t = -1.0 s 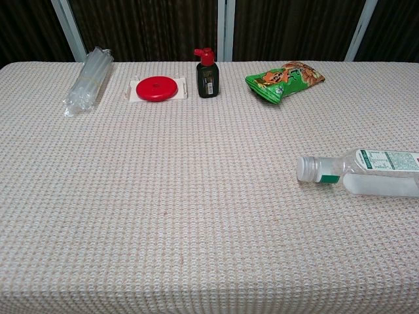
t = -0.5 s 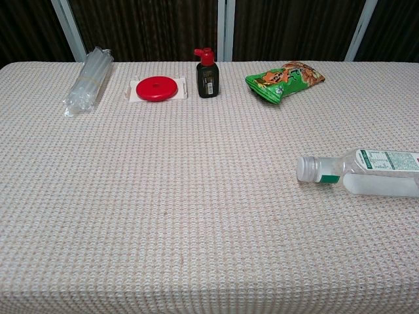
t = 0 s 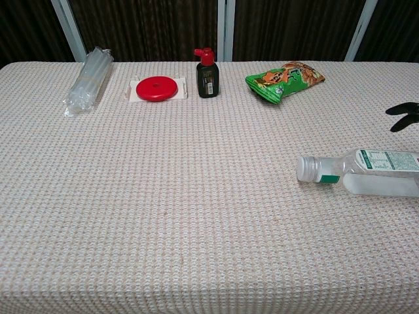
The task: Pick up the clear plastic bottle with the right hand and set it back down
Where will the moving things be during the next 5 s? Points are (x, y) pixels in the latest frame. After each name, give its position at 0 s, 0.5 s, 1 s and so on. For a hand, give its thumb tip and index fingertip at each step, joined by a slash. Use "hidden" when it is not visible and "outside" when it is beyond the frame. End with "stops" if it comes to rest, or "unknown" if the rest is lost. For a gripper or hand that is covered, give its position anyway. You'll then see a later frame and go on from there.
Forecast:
clear plastic bottle: (375, 172) (375, 172) (371, 156) (334, 101) (246, 85) (220, 80) (208, 80) (202, 76) (206, 84) (204, 77) (203, 83)
white bottle cap: (305, 169) (305, 169) (298, 147) (258, 72) (166, 41) (136, 33) (124, 34) (120, 30) (120, 37) (120, 29) (114, 36)
left robot hand: outside outside outside outside (83, 68)/(75, 0) (111, 57)/(111, 0) (120, 50)/(122, 0) (117, 50)/(122, 0) (116, 43)/(120, 0) (112, 44)/(119, 0) (113, 39)/(117, 0)
right robot hand: (418, 180)/(386, 112) (396, 197)/(364, 132) (384, 175)/(363, 127) (345, 120)/(329, 76) (263, 105)/(247, 62) (239, 102)/(222, 57) (227, 102)/(211, 57) (222, 97)/(208, 54) (225, 107)/(209, 61) (223, 99)/(209, 54) (222, 105)/(208, 59)

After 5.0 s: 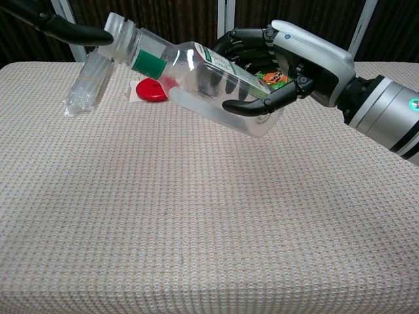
clear plastic bottle: (203, 83) (206, 78) (202, 81) (208, 78) (209, 76) (208, 74) (208, 73) (212, 73) (238, 82) (298, 109) (301, 145)
white bottle cap: (114, 36) (118, 30) (114, 34) (118, 28) (118, 24) (116, 20) (110, 16) (100, 11) (75, 14) (80, 132) (93, 161)
left robot hand: (113, 39)/(117, 0) (110, 48)/(118, 0) (107, 46)/(115, 0) (101, 59)/(115, 0) (105, 49)/(117, 0) (109, 39)/(119, 0) (111, 34)/(116, 0) (107, 29)/(108, 0) (84, 34)/(80, 0) (81, 148)/(88, 80) (77, 159)/(115, 93)
right robot hand: (222, 105)/(208, 59) (227, 101)/(211, 56) (222, 102)/(207, 57) (227, 101)/(212, 55) (228, 99)/(213, 53) (227, 98)/(212, 52) (228, 97)/(213, 51) (232, 96)/(217, 50) (255, 102)/(241, 58) (309, 124)/(293, 84) (312, 158)/(292, 124)

